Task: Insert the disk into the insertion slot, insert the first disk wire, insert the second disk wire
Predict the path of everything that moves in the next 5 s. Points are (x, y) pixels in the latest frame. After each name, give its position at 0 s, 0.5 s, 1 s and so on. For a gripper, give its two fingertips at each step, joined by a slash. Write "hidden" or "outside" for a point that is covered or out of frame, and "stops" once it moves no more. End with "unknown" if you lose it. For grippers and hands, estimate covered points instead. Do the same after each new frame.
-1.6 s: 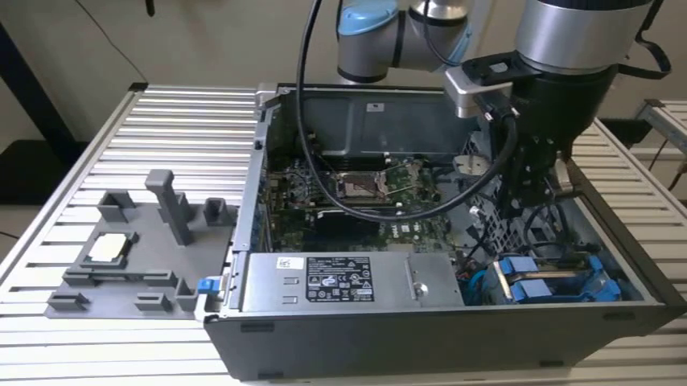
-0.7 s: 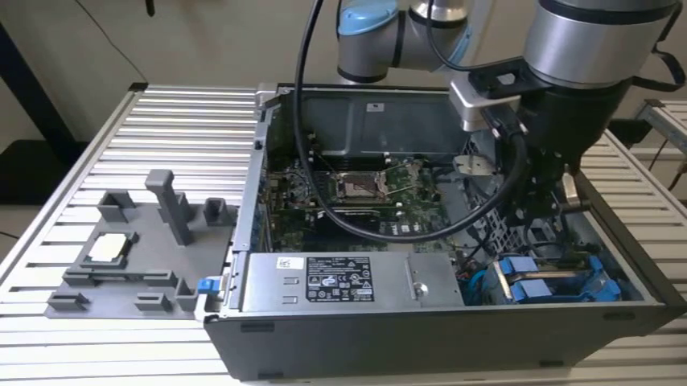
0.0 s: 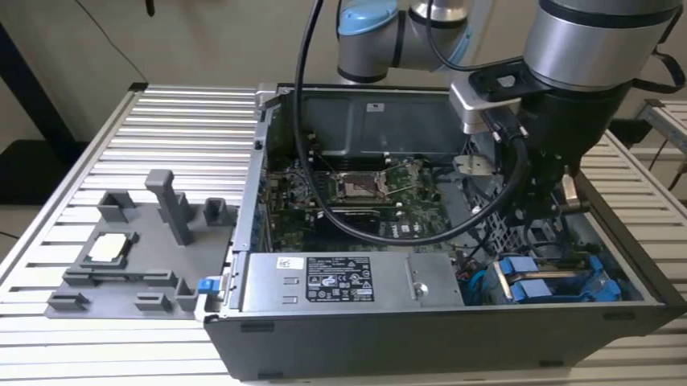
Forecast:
black disk wire: (486, 240) (486, 241) (487, 242) (488, 245) (490, 248) (491, 251) (493, 254) (496, 255) stops
gripper: (509, 212)/(514, 221) (508, 212)/(514, 221) (510, 215)/(512, 219) (512, 218)/(515, 222) (519, 225)/(522, 230) (526, 234)/(529, 238) (533, 240)/(536, 244) (540, 244)/(543, 248) (548, 246)/(551, 251) stops

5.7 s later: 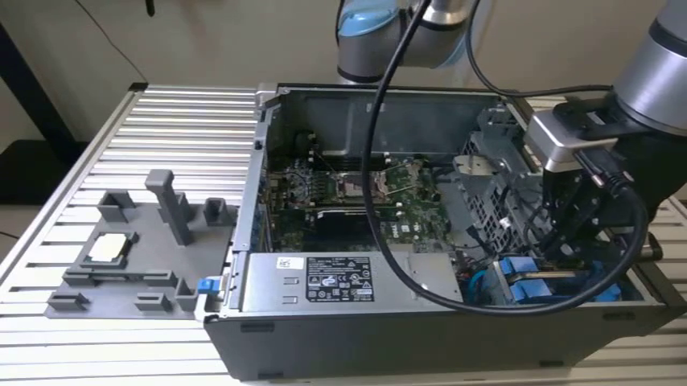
gripper: (551, 249)/(554, 253) (549, 250)/(552, 254) (549, 250)/(552, 255) (552, 250)/(555, 255) (552, 251)/(555, 256) (551, 252)/(554, 257) (550, 255)/(552, 260) (547, 251)/(553, 264) (550, 242)/(559, 259) (557, 233)/(566, 250) (563, 226)/(573, 242)

